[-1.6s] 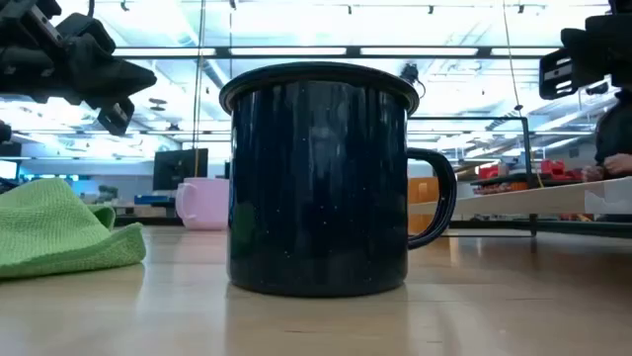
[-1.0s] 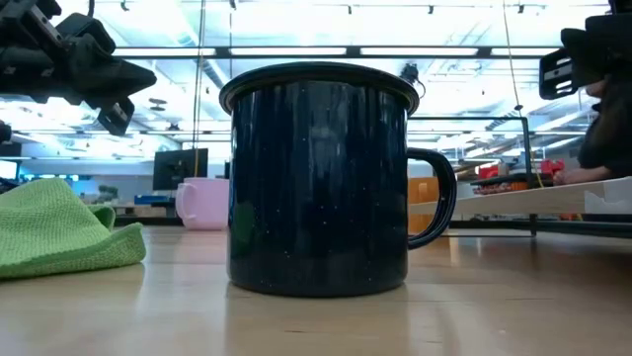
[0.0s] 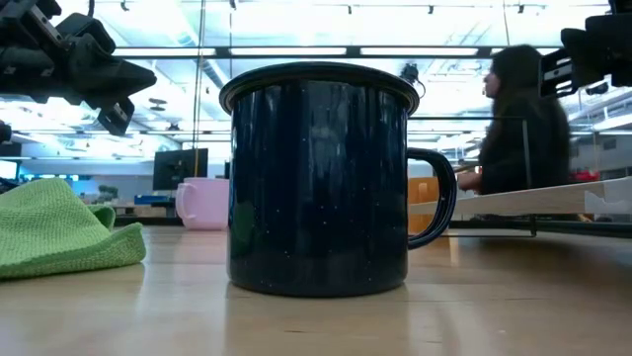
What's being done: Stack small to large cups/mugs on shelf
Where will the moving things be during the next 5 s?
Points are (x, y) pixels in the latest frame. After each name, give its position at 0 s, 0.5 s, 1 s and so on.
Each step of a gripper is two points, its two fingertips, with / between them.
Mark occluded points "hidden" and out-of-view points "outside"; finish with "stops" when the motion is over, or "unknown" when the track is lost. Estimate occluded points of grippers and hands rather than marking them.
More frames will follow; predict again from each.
robot's left gripper: (154, 79)/(152, 75) (154, 79)/(152, 75) (154, 79)/(152, 75) (154, 78)/(152, 76) (156, 80)/(155, 78) (165, 69)/(164, 66) (164, 41)/(164, 38) (156, 15)/(156, 14) (159, 35)/(159, 34) (167, 67)/(168, 67) (201, 94)/(201, 93)
robot's right gripper: (588, 18)/(564, 30) (588, 18)/(564, 30) (588, 18)/(564, 30) (588, 18)/(564, 30) (588, 18)/(564, 30) (539, 35)/(526, 43) (522, 33)/(513, 37) stops

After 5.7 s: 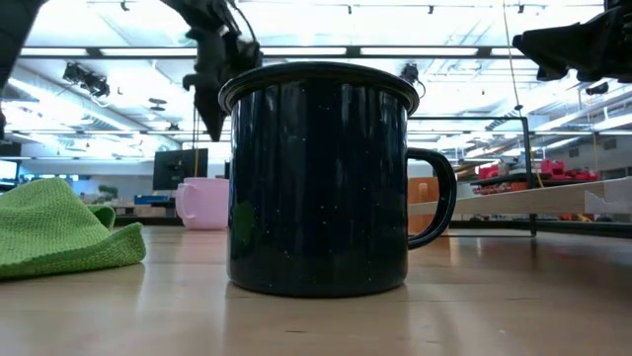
robot's left gripper: (215, 144)/(215, 144) (213, 163)/(212, 162) (218, 164)/(216, 163) (218, 176)/(216, 174) (216, 187)/(214, 185) (213, 186)/(211, 185) (216, 187)/(215, 185) (217, 187)/(216, 185) (217, 191)/(216, 189) stops

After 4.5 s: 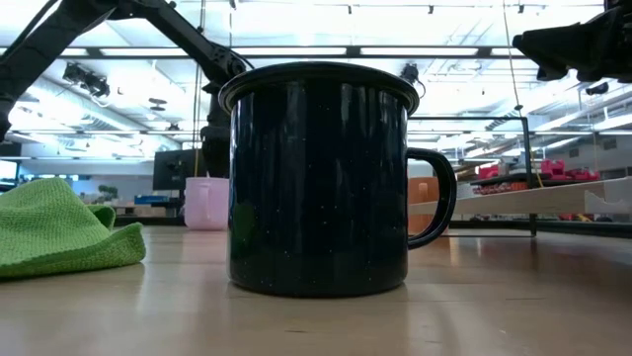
pink mug: (209, 204) (214, 203) (223, 185) (261, 130) (294, 83) (326, 55) (357, 38) (377, 56) (397, 73) (413, 93) (414, 120)
robot's left gripper: (217, 191)/(216, 190) (216, 190)/(216, 190) (215, 175)/(215, 175) (248, 118)/(248, 118) (277, 77)/(278, 77) (289, 56)/(289, 55) (330, 36)/(331, 35) (354, 40)/(354, 40) (376, 63)/(376, 63) (370, 92)/(371, 91) (373, 114)/(374, 114)
robot's right gripper: (522, 34)/(513, 38) (522, 34)/(513, 38) (522, 34)/(513, 38) (522, 34)/(513, 38) (522, 34)/(513, 38) (522, 34)/(513, 38) (522, 29)/(513, 34) outside outside outside (504, 2)/(502, 14)

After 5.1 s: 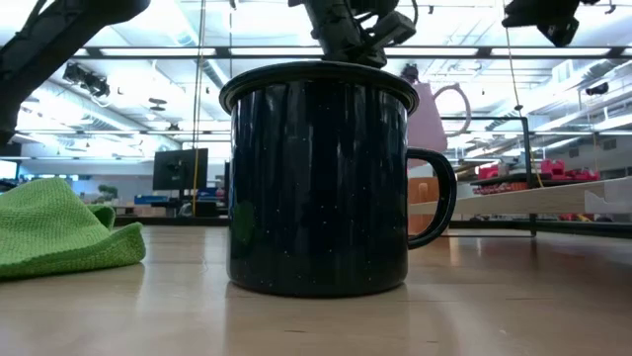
pink mug: (415, 126) (419, 124) (429, 139) (433, 147) (438, 154) (451, 147) (451, 148) (458, 149) (455, 158) (460, 157) (460, 157)
robot's left gripper: (375, 116)/(376, 116) (377, 116)/(378, 115) (387, 128)/(387, 128) (391, 130)/(391, 130) (390, 142)/(391, 142) (402, 137)/(404, 137) (401, 139)/(402, 138) (408, 135)/(412, 133) (410, 134)/(417, 128) (414, 131)/(423, 123) (411, 130)/(419, 123)
robot's right gripper: (507, 11)/(506, 22) (509, 28)/(508, 38) (509, 29)/(508, 39) (509, 34)/(508, 44) (510, 37)/(509, 46) (510, 37)/(509, 46) (511, 39)/(510, 48) (511, 39)/(510, 48) (514, 44)/(513, 52) stops

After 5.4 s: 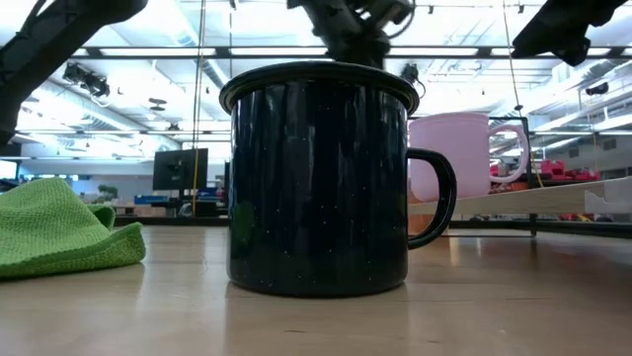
pink mug: (460, 157) (460, 157) (460, 157) (460, 157) (460, 157) (460, 157) (462, 158) (465, 158) (467, 158) (480, 155) (492, 152)
robot's left gripper: (377, 103)/(384, 97) (287, 106)/(291, 104) (276, 114)/(278, 113) (251, 100)/(253, 99) (204, 133)/(206, 133) (178, 160)/(180, 159) (183, 165)/(185, 165) (183, 165)/(185, 165) (184, 165)/(186, 165) (192, 165)/(193, 164) (194, 164)/(195, 164)
robot's right gripper: (517, 42)/(516, 52) (516, 31)/(516, 42) (507, 4)/(508, 14) (505, 18)/(508, 28) (489, 52)/(493, 61) (470, 92)/(475, 99) (467, 117)/(472, 123) (462, 134)/(468, 138) (462, 138)/(462, 138) (485, 115)/(485, 115) (483, 117)/(483, 117)

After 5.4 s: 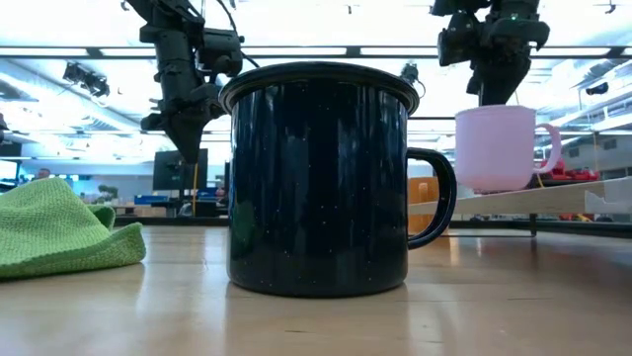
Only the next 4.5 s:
robot's right gripper: (487, 123)/(487, 123) (481, 130)/(481, 130) (483, 132)/(483, 132) (482, 138)/(482, 138) (482, 137)/(480, 139) (475, 136)/(474, 138) (461, 109)/(460, 111) (443, 51)/(444, 53) (458, 39)/(460, 41) (470, 63)/(473, 65)

